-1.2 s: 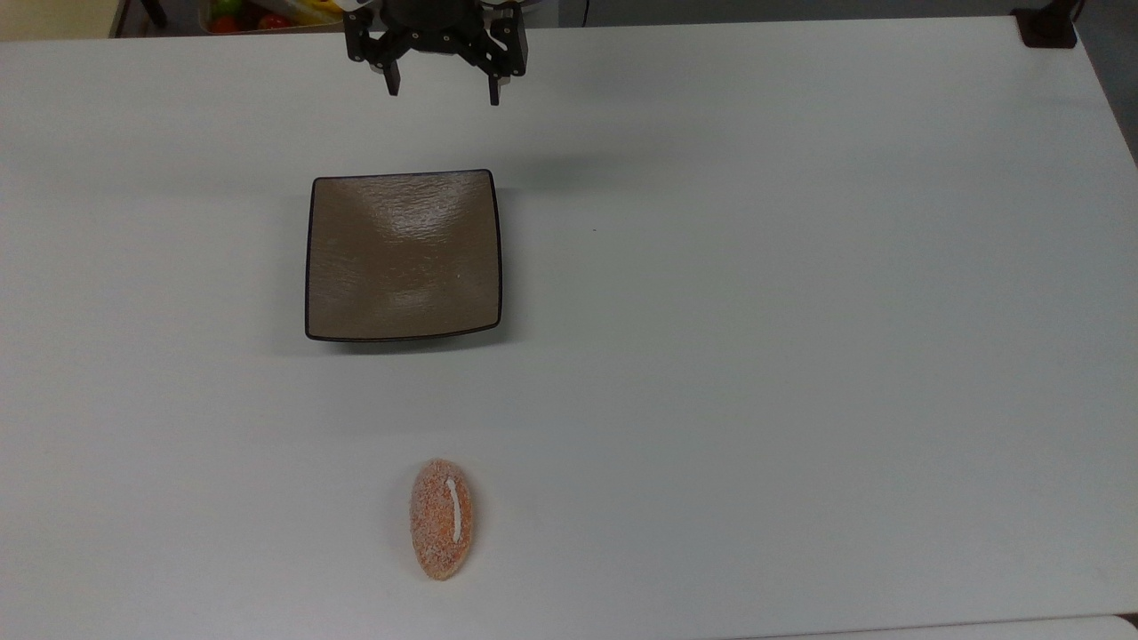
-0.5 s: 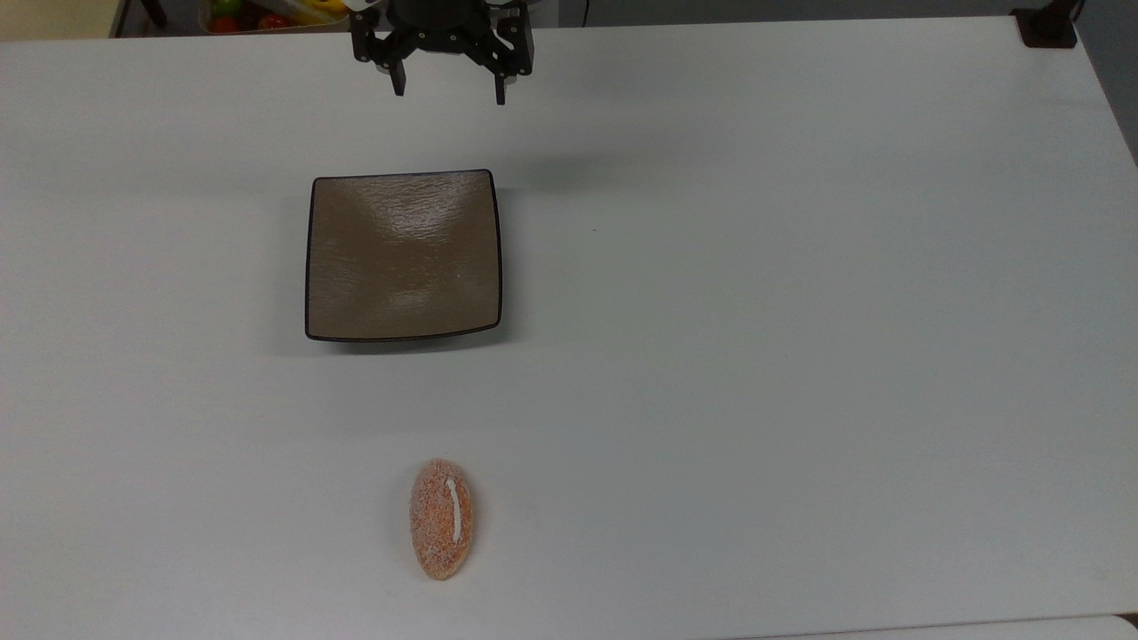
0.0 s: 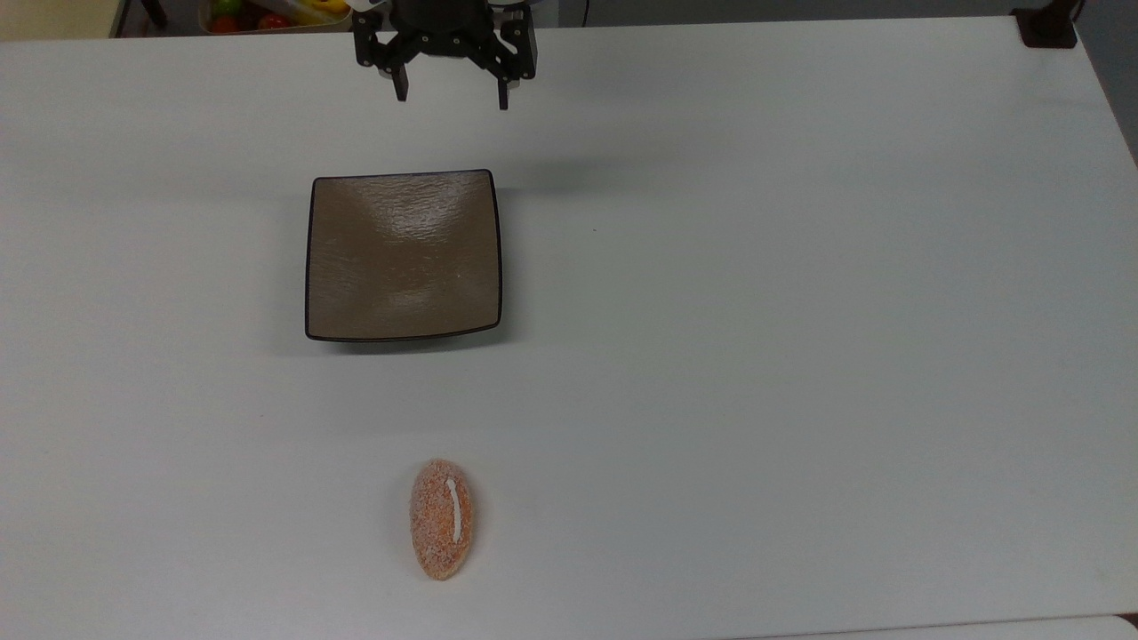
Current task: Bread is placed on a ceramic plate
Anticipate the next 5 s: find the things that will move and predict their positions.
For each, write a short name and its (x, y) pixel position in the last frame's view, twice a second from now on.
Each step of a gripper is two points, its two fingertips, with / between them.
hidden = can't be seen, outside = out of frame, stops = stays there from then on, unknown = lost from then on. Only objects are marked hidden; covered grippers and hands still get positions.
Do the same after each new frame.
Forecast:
oval bread roll: (443, 519) (443, 519) (443, 519) (443, 519) (443, 519) (443, 519) (434, 521) (415, 494) (386, 389) (387, 291) (401, 258)
gripper: (407, 98)/(499, 105) (404, 201)/(498, 207) (401, 338)/(495, 343) (401, 416)/(495, 419) (392, 478)/(483, 482) (390, 495)/(477, 499) (417, 509)/(456, 510) (402, 495)/(433, 496) (367, 376)/(399, 377) (369, 263)/(399, 264) (388, 247)/(419, 248)

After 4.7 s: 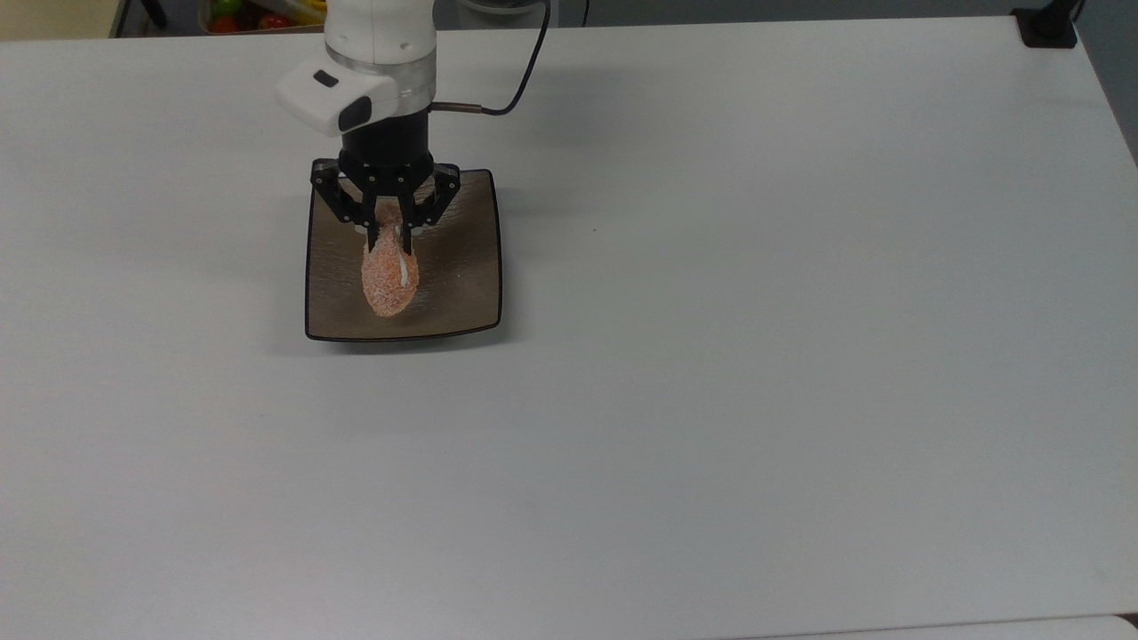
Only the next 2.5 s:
oval bread roll: (389, 260) (406, 258) stops
gripper: (376, 249)/(405, 250) (382, 248)/(430, 247) (365, 241)/(446, 241) (343, 153)/(432, 158) (410, 76)/(502, 88) (446, 82)/(537, 88)

